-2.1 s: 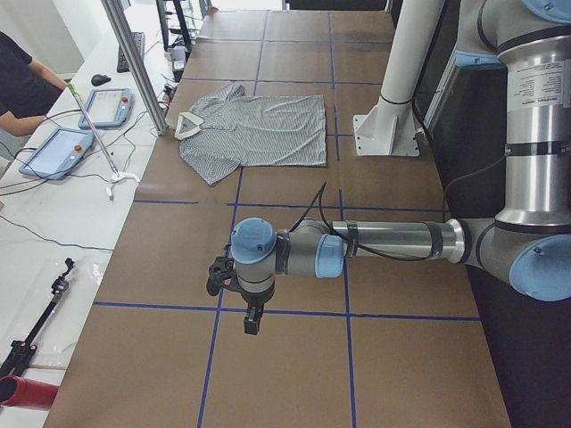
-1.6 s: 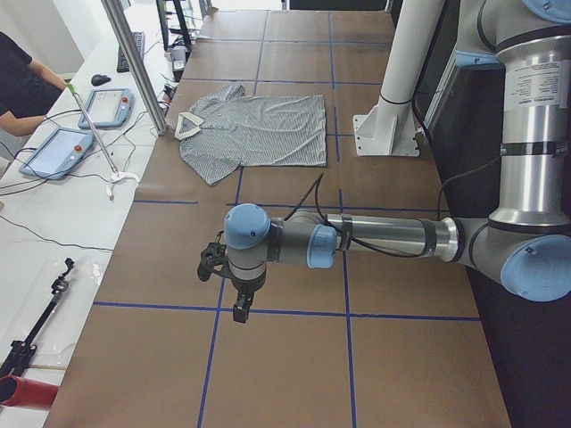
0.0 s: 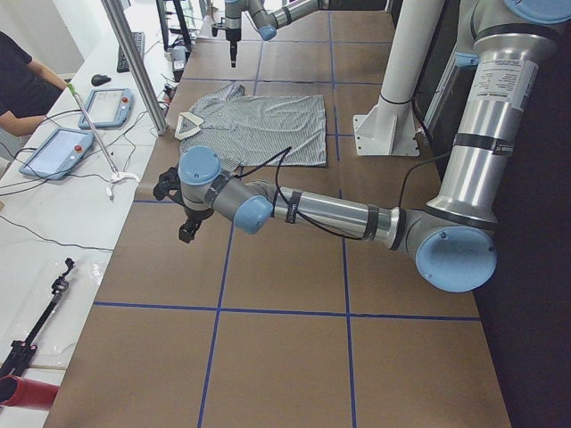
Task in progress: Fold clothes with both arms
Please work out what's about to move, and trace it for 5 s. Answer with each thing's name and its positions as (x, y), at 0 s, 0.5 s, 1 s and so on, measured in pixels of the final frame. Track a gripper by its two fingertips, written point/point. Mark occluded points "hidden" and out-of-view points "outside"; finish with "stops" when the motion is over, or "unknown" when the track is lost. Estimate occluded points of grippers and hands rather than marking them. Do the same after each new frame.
robot's left gripper: (192, 237)/(208, 212) (190, 232)/(206, 206) (188, 229)/(204, 204) (187, 227)/(203, 201) (185, 225)/(201, 200) (184, 222)/(200, 197) (184, 223)/(200, 198) (183, 225)/(200, 200) (183, 221)/(199, 196) (187, 191)/(197, 169) (207, 177)/(210, 158)
robot's right gripper: (235, 68)/(236, 60) (234, 81)/(234, 72) (235, 88)/(235, 78) (234, 90)/(234, 81) (234, 88)/(234, 86) (232, 86)/(232, 86) (228, 86)/(228, 86) (219, 97)/(219, 97) (216, 102)/(216, 97) (223, 96)/(224, 87) (237, 74)/(238, 63)

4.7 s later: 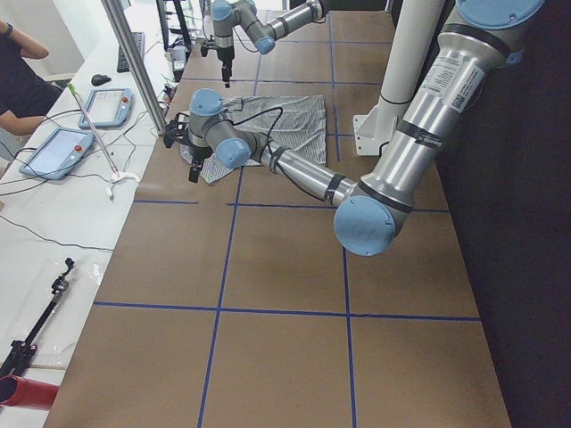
robot's left gripper: (196, 181)/(203, 160) (206, 181)/(209, 162) (209, 183)/(211, 166) (211, 188)/(212, 171) (210, 188)/(212, 173) (210, 179)/(210, 177) (211, 150)/(211, 150) (215, 136)/(215, 136) (218, 134)/(218, 133) (215, 133)/(216, 132) (217, 128)/(218, 116)
robot's right gripper: (230, 88)/(232, 77) (240, 67)/(240, 57) (244, 62)/(243, 53) stops

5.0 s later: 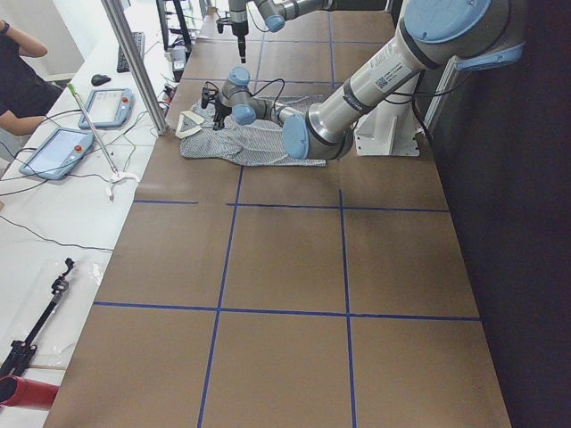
robot's left gripper: (216, 128)/(218, 116) (232, 138)/(235, 120) (252, 139)/(255, 120) (257, 134)/(260, 115) (257, 134)/(260, 115) (257, 135)/(260, 116) (257, 135)/(260, 115) (257, 136)/(260, 116) (284, 143)/(281, 125) (318, 158)/(311, 143) (326, 167)/(318, 153)
robot's right gripper: (245, 65)/(245, 56) (259, 73)/(261, 65) (291, 88)/(294, 79) (312, 100)/(313, 90) (316, 103)/(317, 93) (319, 104)/(320, 96) (321, 103)/(322, 98) (322, 99)/(322, 99) (320, 93)/(320, 93) (318, 91)/(318, 91) (316, 89)/(316, 89)

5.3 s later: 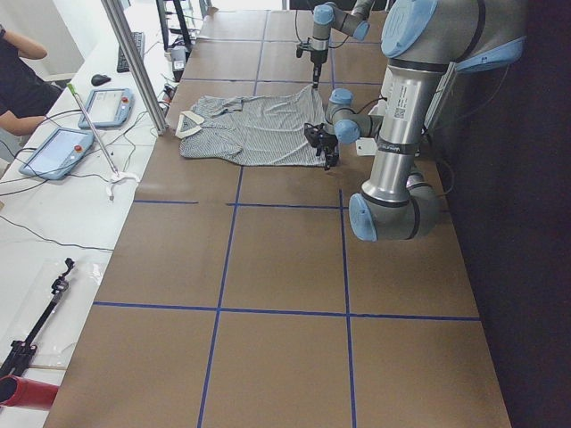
striped polo shirt: (254, 128) (254, 128) (254, 128) (256, 127) (267, 126) (285, 128) (287, 132) (277, 136) (267, 140) (262, 139) (260, 137)
robot's left gripper: (326, 170)/(318, 157) (325, 170)/(319, 160) (322, 163)/(322, 162) (323, 155)/(322, 155) (344, 144)/(343, 144) (370, 133)/(370, 133) (353, 132)/(353, 132) (313, 140)/(313, 140) (273, 147)/(273, 147) (245, 161)/(245, 161) (238, 172)/(238, 171)
robot's right gripper: (316, 89)/(316, 89) (316, 89)/(316, 89) (315, 89)/(315, 89) (316, 86)/(316, 86) (327, 80)/(327, 80) (347, 78)/(347, 78) (324, 77)/(324, 77) (285, 79)/(285, 78) (256, 85)/(256, 85) (242, 93)/(242, 93) (237, 96)/(237, 96)

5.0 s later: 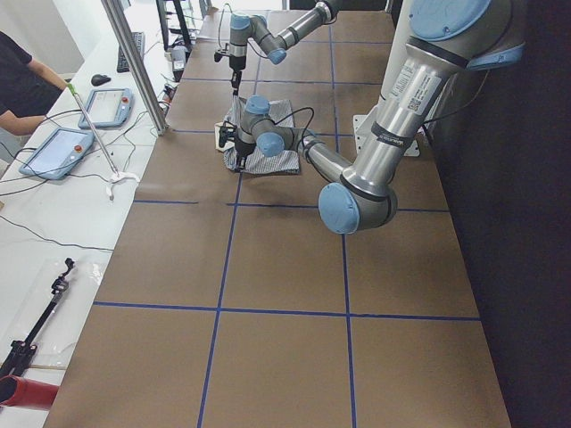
striped polo shirt: (260, 137) (260, 138) (260, 138) (260, 138) (260, 138) (260, 138) (260, 138) (260, 138) (263, 136) (276, 129) (288, 122)
robot's left gripper: (238, 172)/(238, 171) (236, 169)/(236, 168) (235, 165)/(235, 165) (234, 167)/(235, 156) (234, 164)/(235, 148) (235, 157)/(236, 140) (236, 153)/(237, 136) stops
robot's right gripper: (237, 96)/(237, 96) (235, 97)/(235, 97) (234, 97)/(234, 97) (233, 98)/(235, 94) (248, 98)/(253, 90) (275, 103)/(279, 94) (282, 108)/(285, 98) (284, 109)/(286, 99) (284, 106)/(285, 104) (285, 102)/(285, 101) (304, 96)/(304, 96)

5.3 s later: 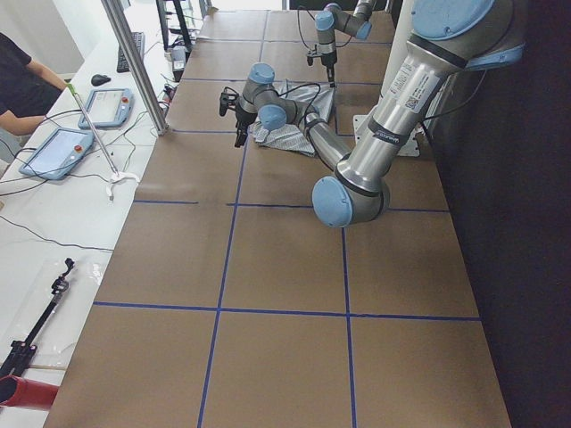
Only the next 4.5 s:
striped polo shirt: (294, 119) (298, 117) (301, 116) (305, 114) (305, 114) (305, 113) (304, 114) (302, 116) (290, 124) (282, 129)
robot's left gripper: (237, 147)/(238, 130) (240, 144)/(240, 126) (272, 146)/(269, 128) (316, 151)/(308, 136) (325, 152)/(315, 139) (324, 152)/(316, 142) (322, 144)/(321, 144) (308, 144)/(308, 144) (266, 151)/(266, 150) (227, 146)/(227, 145)
robot's right gripper: (328, 90)/(328, 89) (357, 86)/(357, 84) (336, 83)/(339, 77) (309, 70)/(313, 65) (305, 67)/(309, 63) stops

